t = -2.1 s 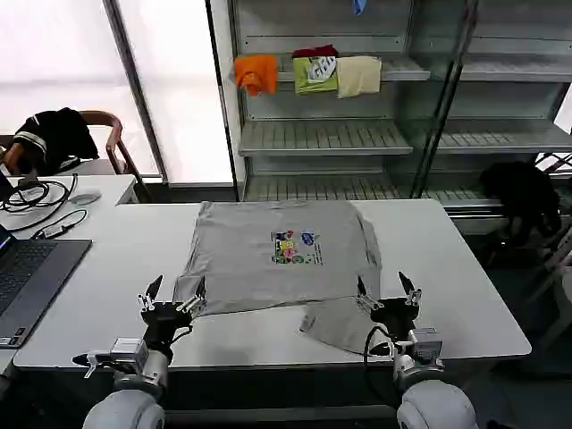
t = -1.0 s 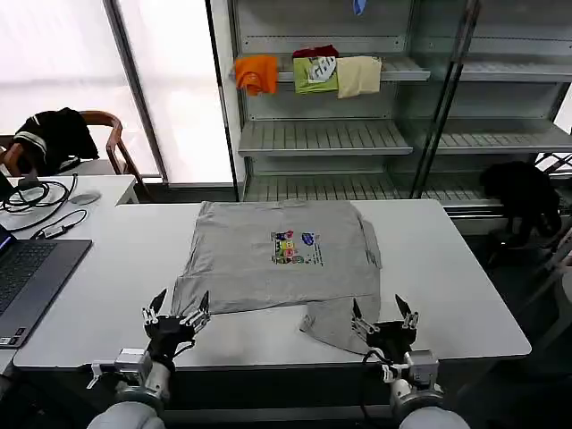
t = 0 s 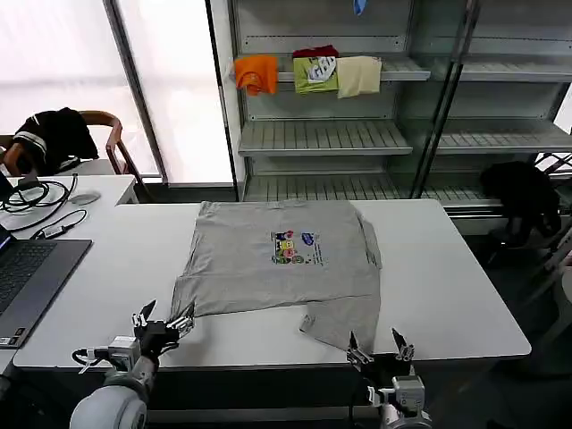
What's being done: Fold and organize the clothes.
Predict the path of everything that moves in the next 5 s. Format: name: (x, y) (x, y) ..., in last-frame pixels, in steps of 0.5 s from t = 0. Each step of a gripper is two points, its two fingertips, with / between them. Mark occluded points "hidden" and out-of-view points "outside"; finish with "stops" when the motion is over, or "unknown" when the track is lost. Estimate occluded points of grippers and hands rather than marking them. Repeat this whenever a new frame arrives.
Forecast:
grey printed T-shirt: (287, 262) (287, 262) (287, 262) (287, 262) (286, 262) (284, 257) (282, 249) (280, 242) (280, 238) stops
robot's left gripper: (158, 300)/(191, 302) (157, 305)/(189, 306) (179, 311)/(184, 311) (187, 317)/(188, 317) (186, 311)/(187, 311) (179, 294)/(180, 294) (186, 273)/(187, 273) (195, 250)/(196, 250) (195, 238)/(195, 238) (187, 239)/(214, 239) (184, 238)/(211, 238)
robot's right gripper: (354, 329)/(388, 326) (350, 332)/(384, 329) (365, 336)/(365, 336) (364, 341)/(364, 341) (360, 325)/(360, 325) (364, 295)/(364, 295) (361, 257)/(361, 257) (357, 227)/(357, 227) (349, 218)/(349, 218) (332, 221)/(359, 219) (329, 212)/(355, 214)

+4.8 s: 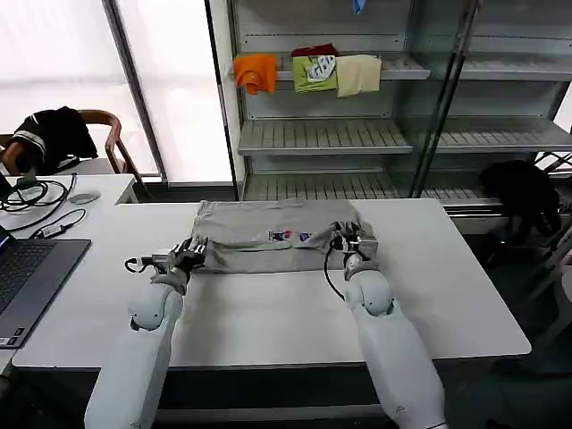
grey printed T-shirt: (280, 237) (280, 237) (280, 237) (280, 237) (280, 237) (280, 237) (280, 237) (282, 239) (287, 243) (291, 253) (295, 271)
robot's left gripper: (186, 237)/(212, 237) (183, 239)/(210, 239) (179, 242)/(207, 244) (180, 252)/(208, 254) (176, 259)/(203, 260) (186, 260)/(198, 261) (194, 264)/(195, 264) (193, 265)/(194, 265) (189, 264)/(190, 264) (184, 271)/(185, 271) (184, 299)/(185, 299)
robot's right gripper: (330, 217)/(357, 218) (331, 215)/(358, 217) (347, 224)/(376, 226) (359, 238)/(388, 238) (360, 250)/(388, 250) (371, 258)/(371, 258) (369, 262)/(369, 262) (371, 265)/(371, 265) (377, 265)/(377, 265) (384, 276)/(384, 276) (396, 304)/(396, 304)

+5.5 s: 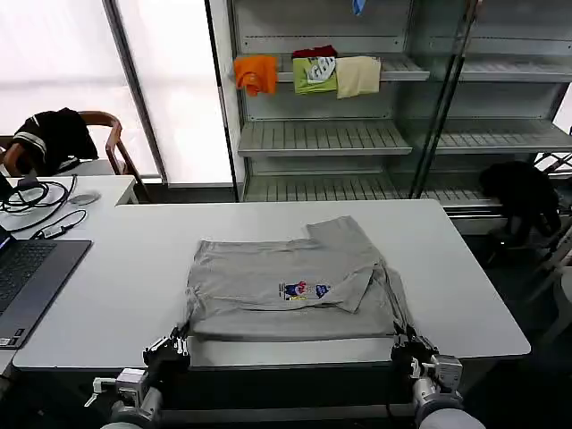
robot's left gripper: (169, 320)/(203, 323) (169, 320)/(204, 323) (161, 286)/(196, 290) (178, 244)/(210, 251) (195, 222)/(223, 228) (201, 218)/(227, 222) (196, 229)/(221, 233) (197, 237)/(222, 240) (196, 240)/(221, 242) (211, 246)/(212, 246) (211, 247)/(212, 247)
robot's right gripper: (385, 319)/(419, 321) (397, 306)/(432, 309) (408, 250)/(444, 252) (393, 200)/(426, 200) (372, 177)/(401, 176) (360, 185)/(386, 185) (345, 199)/(369, 199) (341, 212)/(364, 212) (338, 218)/(362, 217) (351, 223)/(351, 223) (350, 227)/(350, 227)

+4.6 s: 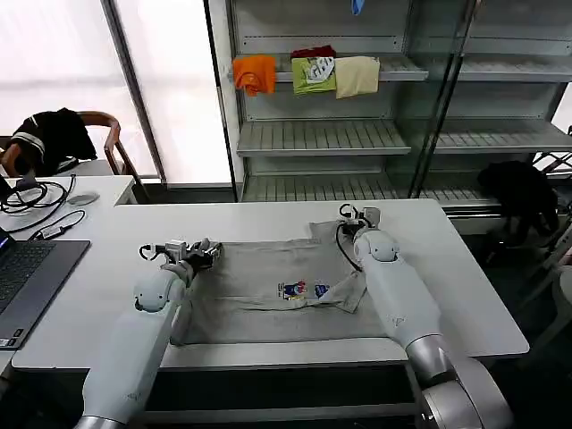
grey printed T-shirt: (299, 290) (296, 288) (294, 286) (292, 285) (292, 283) (291, 286) (290, 294) (290, 304) stops
robot's left gripper: (211, 246)/(212, 246) (211, 247)/(212, 247) (214, 240)/(215, 240) (213, 231)/(214, 231) (205, 234)/(206, 234) (197, 243)/(197, 243) (198, 257)/(198, 258) (199, 274)/(200, 274) (198, 288)/(199, 288) (186, 286)/(215, 293) (183, 274)/(214, 281)
robot's right gripper: (352, 223)/(352, 223) (351, 227)/(351, 227) (352, 219)/(352, 219) (353, 201)/(353, 201) (360, 200)/(360, 200) (368, 208)/(368, 208) (378, 232)/(378, 232) (385, 265)/(385, 265) (385, 289)/(385, 289) (373, 291)/(403, 292) (387, 264)/(420, 265)

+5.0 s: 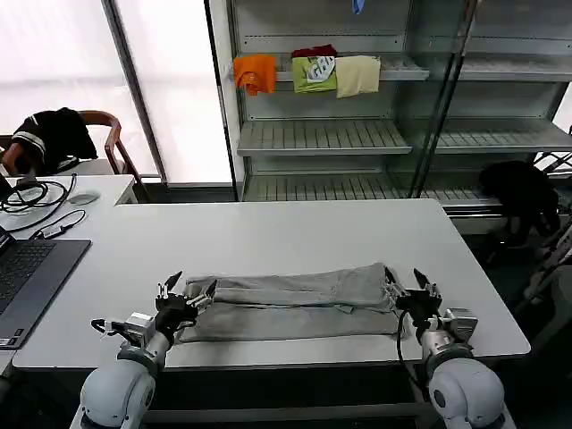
grey printed T-shirt: (291, 306) (291, 306) (291, 306) (293, 306) (279, 305) (262, 305) (178, 300) (156, 298) (192, 302) (204, 302) (212, 301)
robot's left gripper: (183, 274)/(214, 281) (172, 272)/(204, 273) (176, 288)/(205, 287) (193, 297)/(194, 297) (197, 297)/(197, 297) (168, 291)/(169, 291) (75, 275)/(76, 275) (61, 261)/(62, 261) (137, 272)/(137, 272) (196, 279)/(196, 279) (230, 283)/(231, 283)
robot's right gripper: (387, 264)/(420, 265) (406, 247)/(442, 247) (411, 248)/(448, 248) (410, 251)/(447, 251) (414, 249)/(450, 250) (410, 247)/(447, 247) (409, 246)/(445, 246) (410, 251)/(446, 253) (414, 257)/(451, 259) (414, 263)/(450, 265) (414, 269)/(450, 271)

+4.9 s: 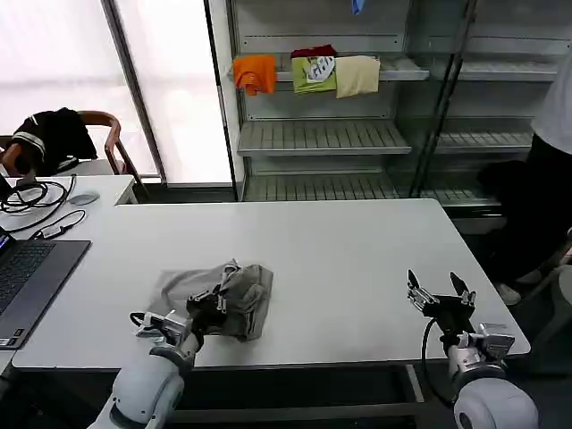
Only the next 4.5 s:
grey printed T-shirt: (210, 301) (218, 301) stops
robot's left gripper: (224, 281)/(225, 282) (246, 284)/(253, 287) (253, 282)/(282, 293) (274, 278)/(304, 285) (203, 256)/(233, 258) (164, 257)/(194, 256) (165, 272)/(193, 271) (170, 282)/(197, 281) (181, 287)/(195, 287) (189, 290)/(190, 290)
robot's right gripper: (414, 267)/(450, 269) (415, 273)/(451, 275) (409, 274)/(445, 275) (406, 268)/(440, 269) (389, 261)/(423, 260) (388, 259)/(421, 258) (391, 261)/(425, 261) stops

